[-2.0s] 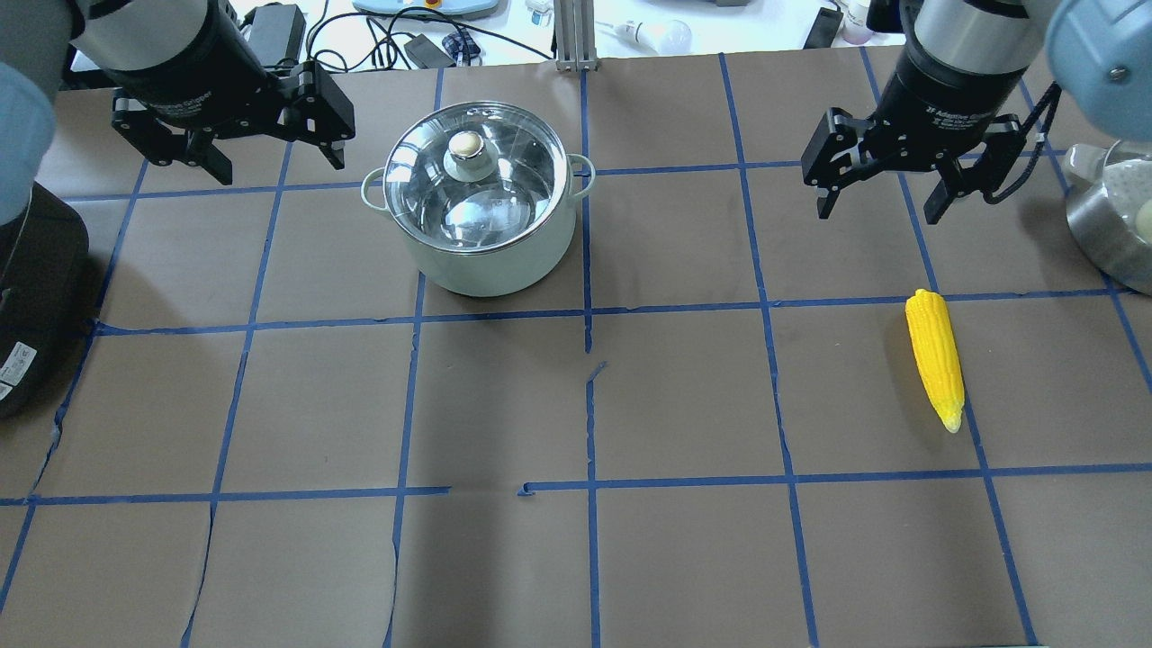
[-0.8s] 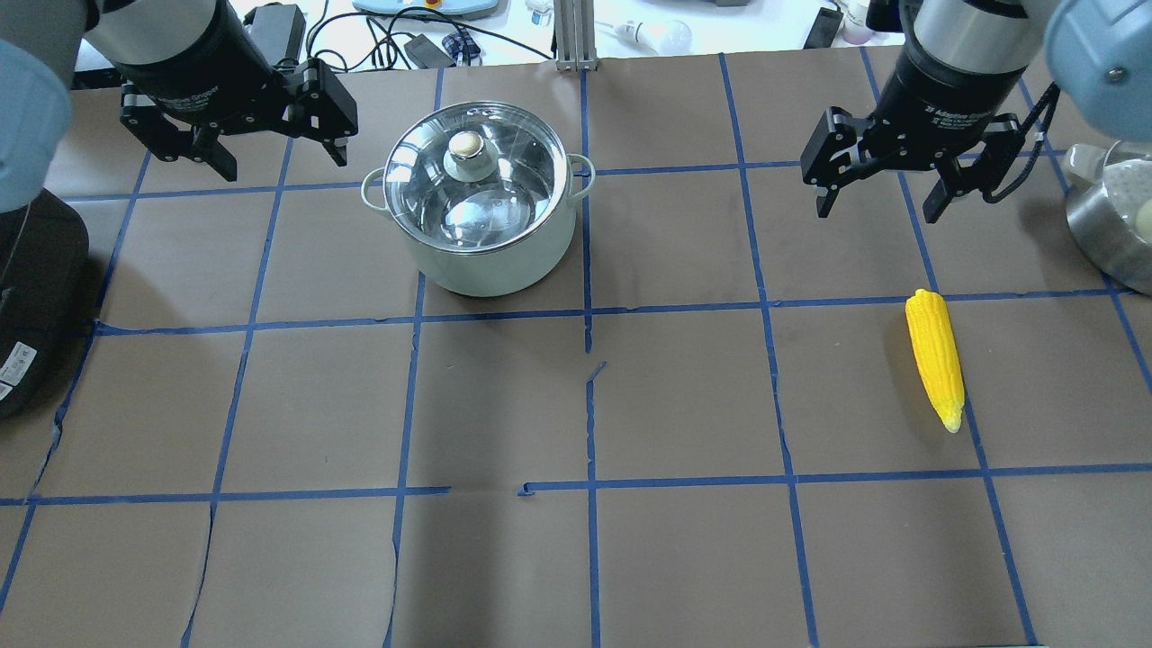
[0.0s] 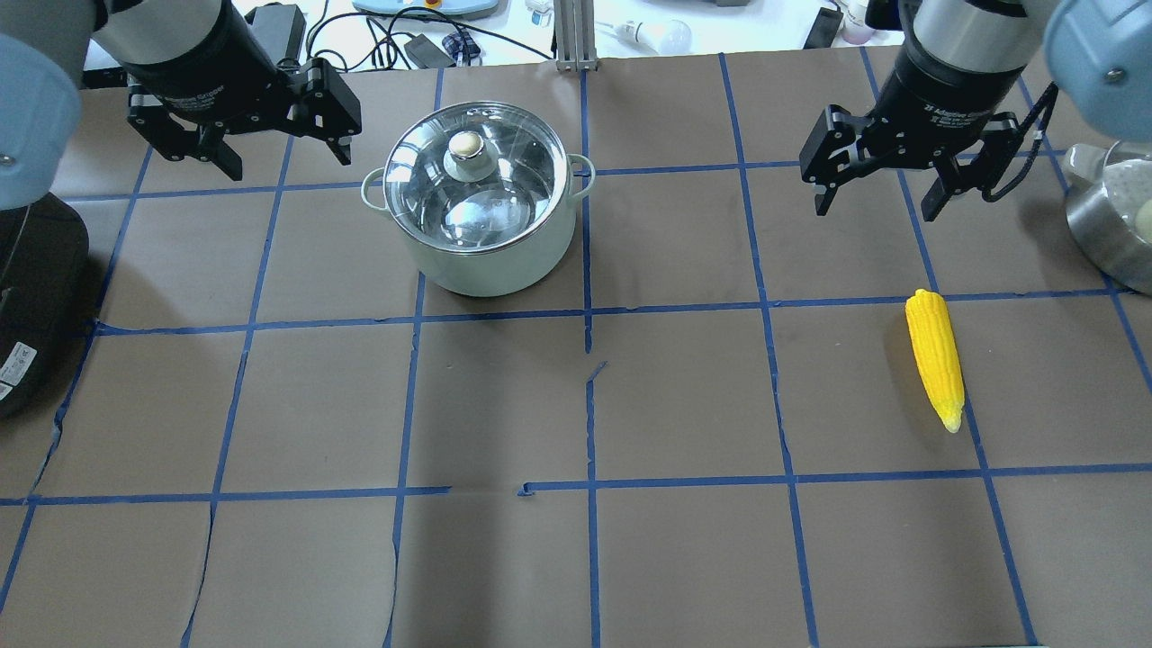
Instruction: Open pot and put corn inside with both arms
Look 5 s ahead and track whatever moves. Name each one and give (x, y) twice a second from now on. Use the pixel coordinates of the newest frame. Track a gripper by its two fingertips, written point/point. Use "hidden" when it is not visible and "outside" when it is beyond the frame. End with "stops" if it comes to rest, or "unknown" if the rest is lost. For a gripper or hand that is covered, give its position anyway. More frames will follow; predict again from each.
robot's left gripper: (244, 172)/(343, 157) (245, 173)/(344, 157) (239, 168)/(339, 153) (242, 170)/(341, 154) (242, 169)/(342, 154) (262, 142)/(356, 126) (345, 114)/(425, 100) (402, 126)/(475, 117) (418, 131)/(488, 123) (425, 137)/(494, 130) (433, 149)/(498, 141)
robot's right gripper: (822, 209)/(919, 214) (823, 210)/(921, 216) (823, 208)/(920, 214) (822, 208)/(919, 214) (820, 208)/(917, 214) (825, 209)/(923, 215) (896, 196)/(992, 208) (930, 196)/(1017, 212) (904, 251)/(979, 258) (894, 316)/(966, 318) (896, 342)/(966, 344)

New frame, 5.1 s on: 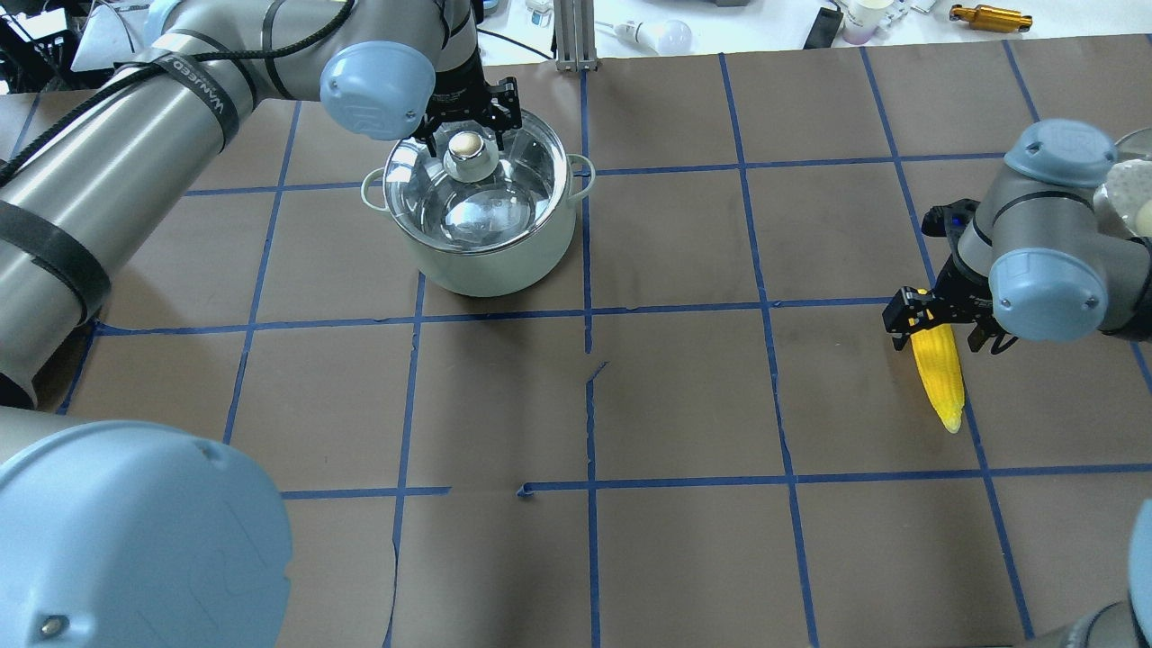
glass pot lid: (475, 175) (477, 170) (461, 151) (316, 155) (180, 164) (169, 236) (220, 266) (238, 274) (239, 283) (242, 292) (245, 299)
yellow corn cob: (934, 358) (935, 357) (935, 345) (851, 270) (768, 198) (684, 150) (608, 118) (552, 107) (516, 102) (489, 108) (465, 118)
robot's left gripper: (433, 149)/(498, 142) (456, 152)/(494, 147) (437, 124)/(475, 119) (295, 87)/(339, 84) (146, 134)/(189, 135) (136, 223)/(171, 224) (198, 246)/(231, 249) (212, 255)/(245, 255) (214, 268)/(247, 266) (213, 278)/(246, 275) (192, 272)/(245, 268)
robot's right gripper: (898, 343)/(967, 345) (901, 343)/(966, 345) (916, 329)/(948, 330) (882, 253)/(915, 256) (757, 173)/(784, 176) (677, 120)/(704, 123) (595, 87)/(624, 90) (543, 72)/(570, 76) (510, 68)/(536, 72) (487, 73)/(513, 77) (455, 83)/(481, 88)

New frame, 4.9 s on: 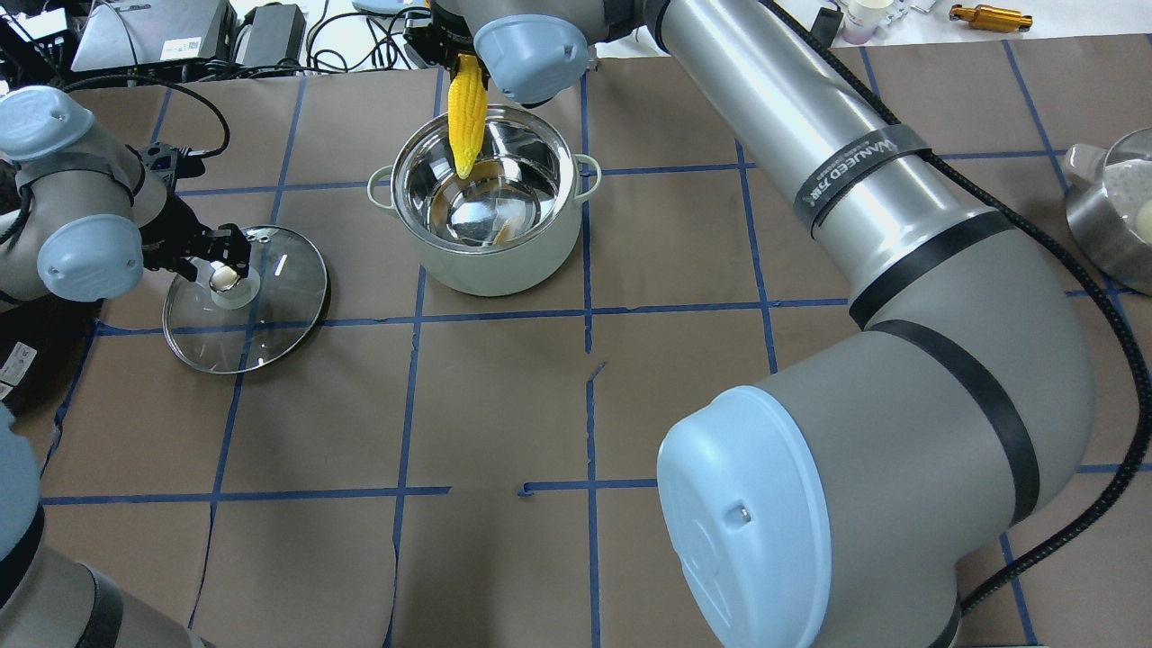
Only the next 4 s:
yellow corn cob: (466, 113) (461, 142) (465, 167) (490, 184) (506, 194) stops
robot's left gripper: (198, 275)/(245, 271) (159, 253)/(225, 248) (134, 213)/(207, 209) (133, 178)/(217, 166) (134, 166)/(231, 148) (182, 169)/(279, 150) (224, 175)/(320, 160) (268, 176)/(368, 160) (265, 194)/(369, 178)
robot's right gripper: (460, 79)/(486, 84) (453, 111)/(478, 116) (448, 142)/(479, 149) (433, 154)/(498, 169) (425, 131)/(496, 150) (443, 114)/(521, 136) (619, 76)/(701, 93) (806, 115)/(899, 117) (856, 173)/(959, 171)

